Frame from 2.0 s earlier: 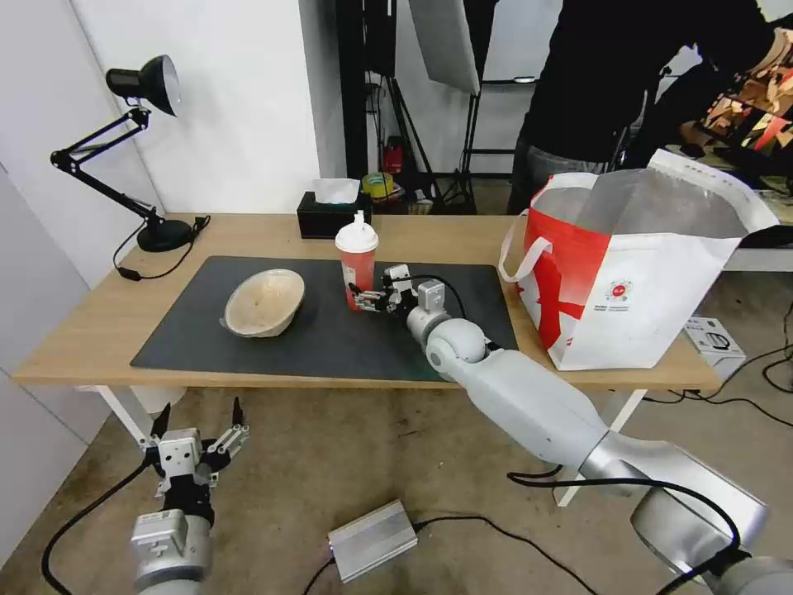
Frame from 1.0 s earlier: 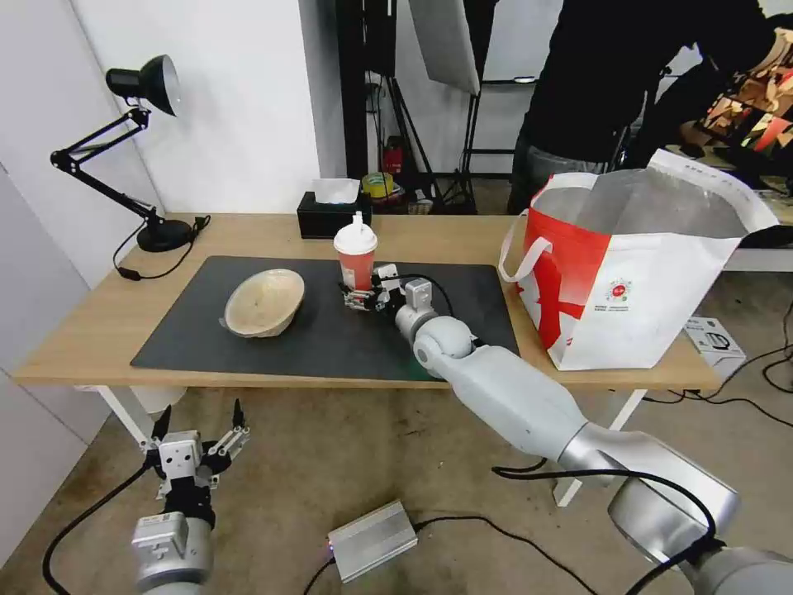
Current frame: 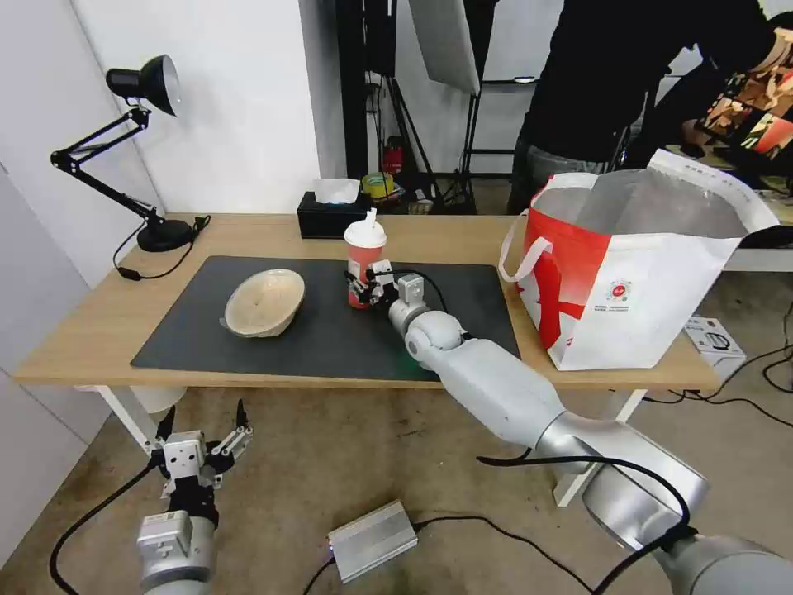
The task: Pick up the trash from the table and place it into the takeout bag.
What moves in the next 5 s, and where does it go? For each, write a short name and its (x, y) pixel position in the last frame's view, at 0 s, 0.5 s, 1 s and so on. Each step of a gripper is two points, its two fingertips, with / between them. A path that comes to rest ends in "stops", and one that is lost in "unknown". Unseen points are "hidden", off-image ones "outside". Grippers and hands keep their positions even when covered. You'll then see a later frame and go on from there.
red cup with white lid: (364, 260) (367, 260) (370, 249) (381, 202) (405, 125) (466, 64) (548, 57) (596, 91) (622, 133) (640, 165) (640, 182)
robot's right gripper: (360, 270)/(347, 274) (361, 270)/(358, 271) (363, 265)/(360, 266) (365, 213)/(361, 214) (386, 144)/(383, 146) (457, 77)/(453, 80) (537, 87)/(533, 90) (593, 123)/(589, 126) (615, 170)/(612, 173) (628, 189)/(626, 192) (627, 202)/(625, 205)

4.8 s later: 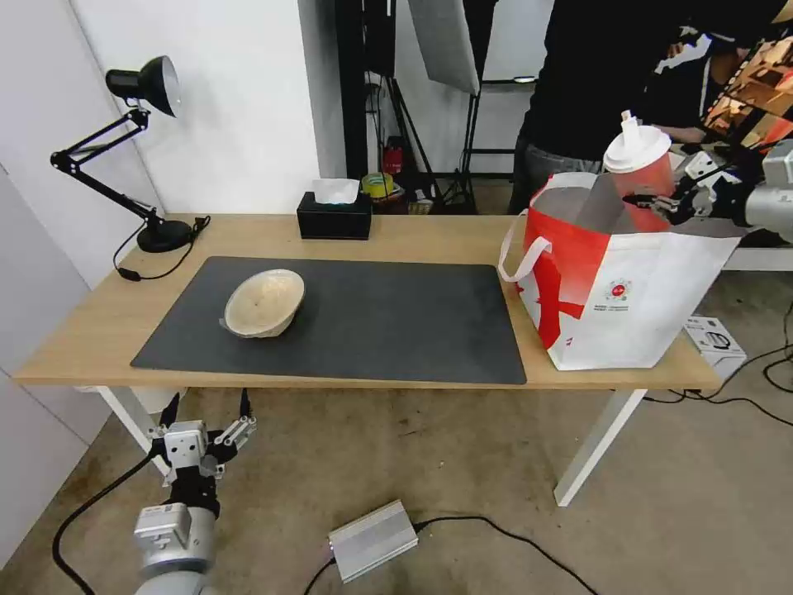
red cup with white lid: (643, 175) (634, 193) (609, 208) hidden hidden hidden hidden hidden hidden hidden hidden
robot's right gripper: (630, 195)/(627, 198) (623, 213)/(621, 216) (627, 209)/(617, 221) (646, 189)/(618, 223) (655, 149)/(616, 191) (645, 58)/(591, 101) (614, 46)/(544, 73) (718, 54)/(629, 91) (676, 183)/(595, 202) (639, 259)/(564, 273) (568, 326)/(510, 353)

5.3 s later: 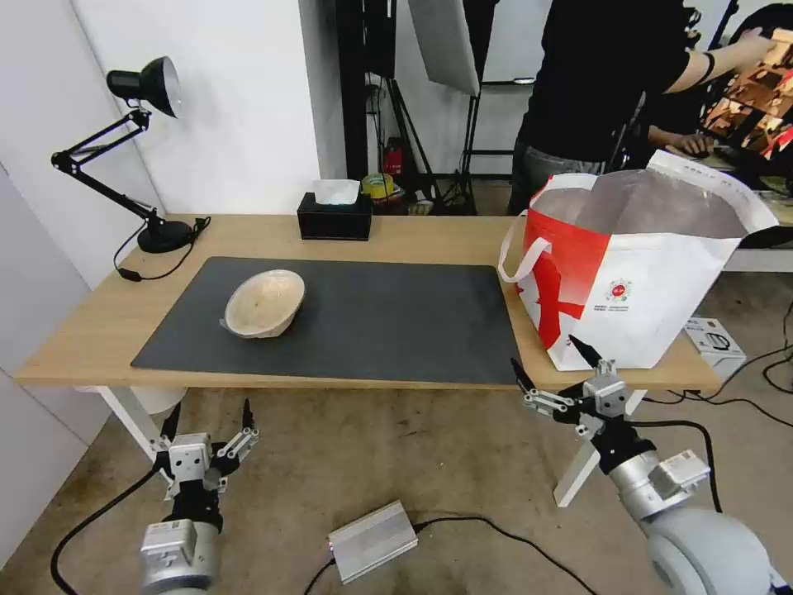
robot's left gripper: (177, 409)/(248, 402) (179, 410)/(250, 404) (178, 411)/(248, 405) (177, 411)/(247, 404) (174, 409)/(245, 402) (164, 397)/(238, 391) (160, 359)/(239, 364) (188, 305)/(260, 336) (215, 298)/(269, 340) (206, 286)/(259, 330) (216, 288)/(266, 333)
robot's right gripper: (575, 341)/(517, 362) (607, 363)/(545, 371) (611, 387)/(549, 391) (612, 397)/(549, 400) (614, 395)/(552, 398) (618, 391)/(555, 394) (617, 386)/(553, 389) (602, 381)/(540, 385) (590, 382)/(529, 387) (600, 387)/(540, 391) (612, 389)/(550, 391)

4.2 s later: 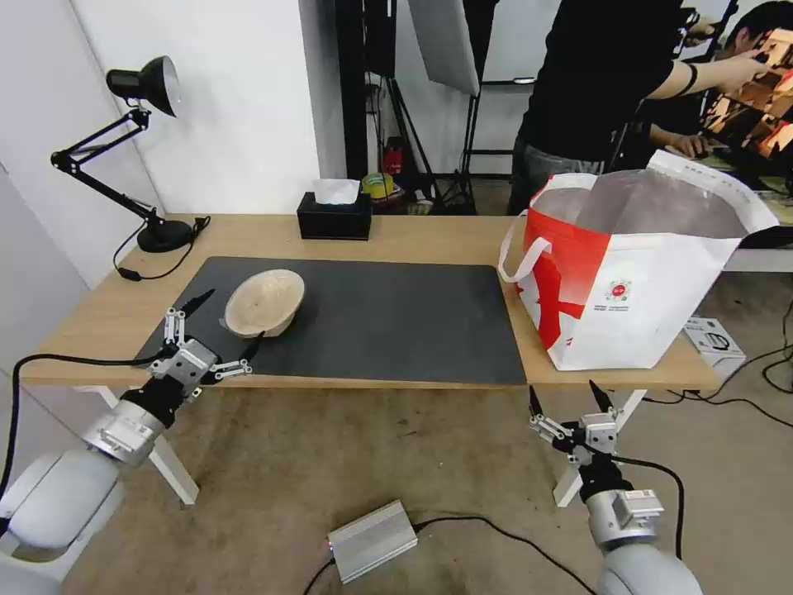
robot's left gripper: (209, 292)/(263, 335) (208, 285)/(260, 328) (222, 291)/(269, 337) (219, 290)/(262, 335) (225, 288)/(266, 331) (236, 290)/(274, 332) (248, 298)/(283, 340) (249, 306)/(282, 345) (236, 299)/(270, 339) (239, 298)/(271, 337) (244, 299)/(272, 333)
robot's right gripper: (592, 384)/(532, 389) (607, 388)/(545, 392) (615, 387)/(552, 389) (617, 388)/(555, 390) (620, 388)/(558, 390) (620, 391)/(558, 391) (622, 392)/(560, 393) (622, 393)/(560, 393) (619, 393)/(558, 393) stops

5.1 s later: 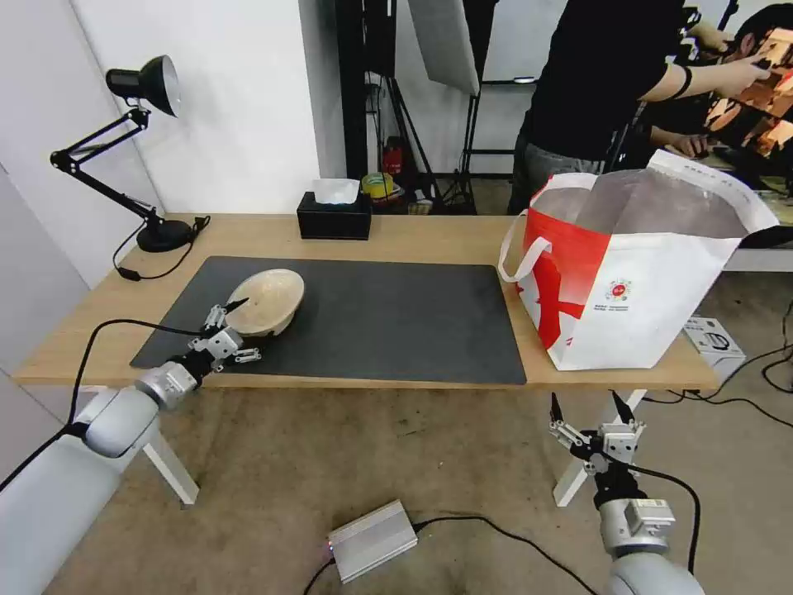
beige paper bowl: (264, 304) (257, 300) (249, 295) (264, 264) (307, 216) (376, 184) (454, 170) (503, 161) (533, 155) (568, 162) (605, 154)
robot's left gripper: (246, 300)/(271, 331) (259, 309)/(266, 317) (262, 317)/(262, 317) (276, 286)/(276, 287) (315, 236)/(316, 237) (383, 211)/(383, 211) (468, 197)/(468, 198) (520, 190)/(520, 191) (536, 186)/(536, 187) (567, 202)/(567, 202) (601, 195)/(601, 196)

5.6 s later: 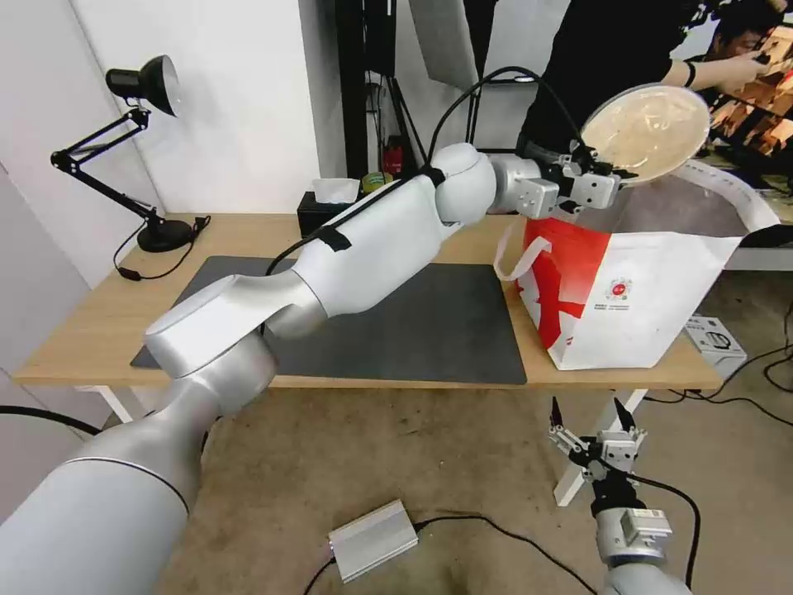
robot's left gripper: (635, 176)/(635, 177) (641, 186)/(641, 186) (642, 198)/(638, 209) (650, 175)/(633, 224) (657, 145)/(637, 217) (598, 22)/(595, 108) outside/(435, 18) (216, 91)/(275, 147) (170, 218)/(238, 252) (177, 323)/(247, 334) (194, 362)/(264, 368)

